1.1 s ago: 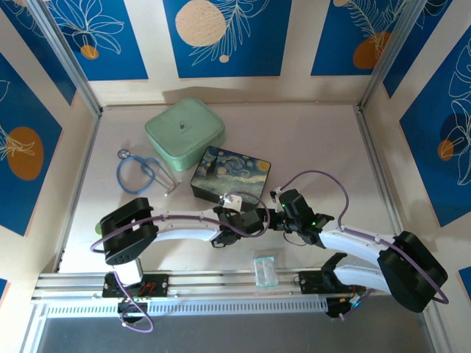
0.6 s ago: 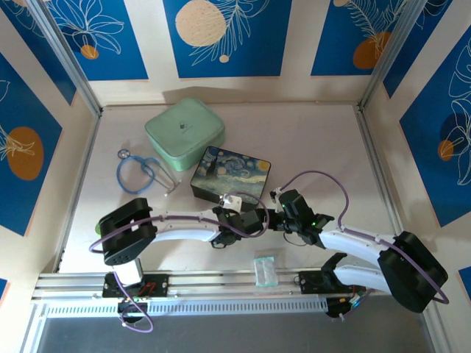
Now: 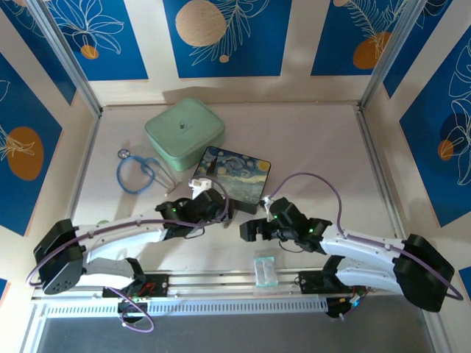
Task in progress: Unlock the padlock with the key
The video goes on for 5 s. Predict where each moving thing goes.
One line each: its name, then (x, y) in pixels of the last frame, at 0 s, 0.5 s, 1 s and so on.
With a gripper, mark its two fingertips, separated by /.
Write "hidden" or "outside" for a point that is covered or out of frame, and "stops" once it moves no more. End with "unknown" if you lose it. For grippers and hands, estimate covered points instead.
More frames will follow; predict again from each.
Starry Night tin box: (230, 179) (230, 178) (230, 178) (230, 178) (230, 178) (234, 179) (246, 181) (252, 180) (254, 179) (253, 176) (251, 173)
robot's left gripper: (200, 205)/(227, 205) (192, 205)/(216, 201) (187, 209)/(211, 206) (186, 209)/(211, 205) (184, 208)/(209, 204) (184, 196)/(211, 198) (204, 188)/(221, 201) (234, 183)/(243, 204) (239, 189)/(243, 207) (240, 187)/(243, 200) (240, 188)/(243, 199)
robot's right gripper: (242, 228)/(262, 224) (223, 219)/(243, 215) (225, 219)/(241, 216) (221, 217)/(236, 215) (226, 217)/(236, 215) (233, 219)/(240, 218) (255, 221)/(262, 221) (259, 220)/(265, 221) (259, 219)/(265, 221) (257, 214)/(263, 217) (256, 209)/(260, 213)

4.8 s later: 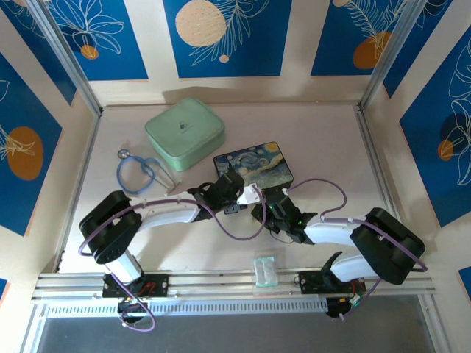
Starry Night tin box: (252, 174) (249, 171) (246, 170) (243, 169) (241, 169) (239, 168) stops
brass padlock with key: hidden (258, 211) (265, 205) (269, 203) (271, 204) (275, 206) (282, 213) (288, 215) stops
robot's left gripper: (240, 187)/(243, 199) (241, 188)/(243, 200) (240, 189)/(242, 200) (238, 188)/(240, 200) (227, 182)/(235, 201) (219, 177)/(234, 193) (215, 178)/(232, 194) (199, 177)/(221, 192) (184, 180)/(211, 190) (155, 173)/(183, 177) (131, 171)/(158, 171)
robot's right gripper: (256, 211)/(261, 214) (254, 205)/(258, 210) (261, 194)/(264, 199) (269, 191)/(272, 196) (270, 198)/(275, 202) (270, 205)/(277, 208) (277, 216)/(285, 218) (287, 220)/(299, 221) (278, 205)/(301, 207) (304, 178)/(330, 185) (308, 171)/(333, 175)

